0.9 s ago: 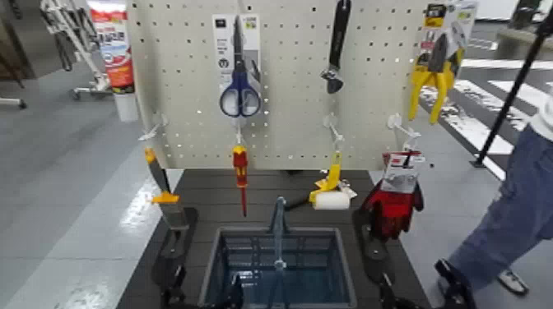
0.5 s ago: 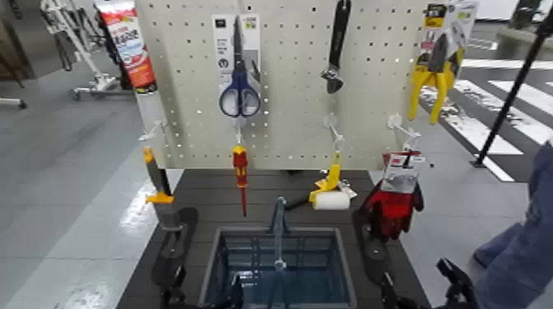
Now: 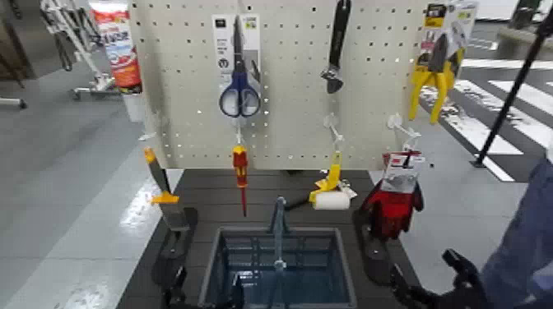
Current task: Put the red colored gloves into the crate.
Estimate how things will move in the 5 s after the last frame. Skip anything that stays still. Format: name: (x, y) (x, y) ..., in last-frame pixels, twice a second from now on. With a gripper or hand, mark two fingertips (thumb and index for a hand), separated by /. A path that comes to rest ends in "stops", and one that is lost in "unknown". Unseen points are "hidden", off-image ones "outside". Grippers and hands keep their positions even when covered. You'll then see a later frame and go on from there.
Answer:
red work gloves: (394, 196) (394, 196) (393, 196) (393, 196) (393, 196) (392, 196) (392, 196) (388, 194) (383, 189) (382, 182) (386, 173)
robot's left gripper: (186, 274)/(239, 282) (188, 274)/(240, 282) (189, 272)/(241, 281) (190, 271)/(242, 281) (192, 270)/(244, 281) stops
robot's right gripper: (395, 273)/(448, 257) (421, 233)/(466, 214) (422, 207)/(458, 188) (413, 194)/(443, 174) (402, 191)/(428, 169) (395, 189)/(419, 167) (387, 189)/(410, 166) (380, 187)/(399, 168) (381, 176)/(386, 172) (384, 173)/(385, 172) (388, 164)/(389, 162)

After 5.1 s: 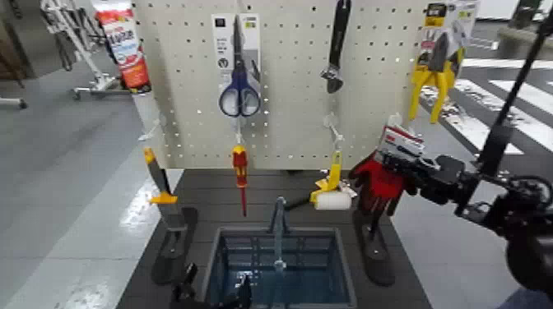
red work gloves: (386, 171) (373, 174) (352, 208) (330, 235) (316, 253) (308, 266) (305, 286) stops
yellow paint roller: (333, 188) (325, 190) (339, 186) (319, 188) (340, 186) (327, 187) (326, 189) (333, 187) (323, 188) (328, 188) (336, 187)
human hand: outside outside outside outside outside (516, 177)/(527, 185) outside (533, 194)/(542, 204) (506, 153)/(514, 159) (503, 165)/(510, 173) (533, 206)/(540, 218)
robot's right gripper: (388, 161)/(389, 159) (375, 163)/(376, 162) (354, 192)/(355, 190) (332, 219)/(332, 217) (314, 238)/(315, 237) (305, 251)/(311, 244) (308, 265)/(324, 242) (319, 264)/(342, 236) (351, 262)/(392, 238) (376, 287)/(431, 263) (379, 299)/(438, 276)

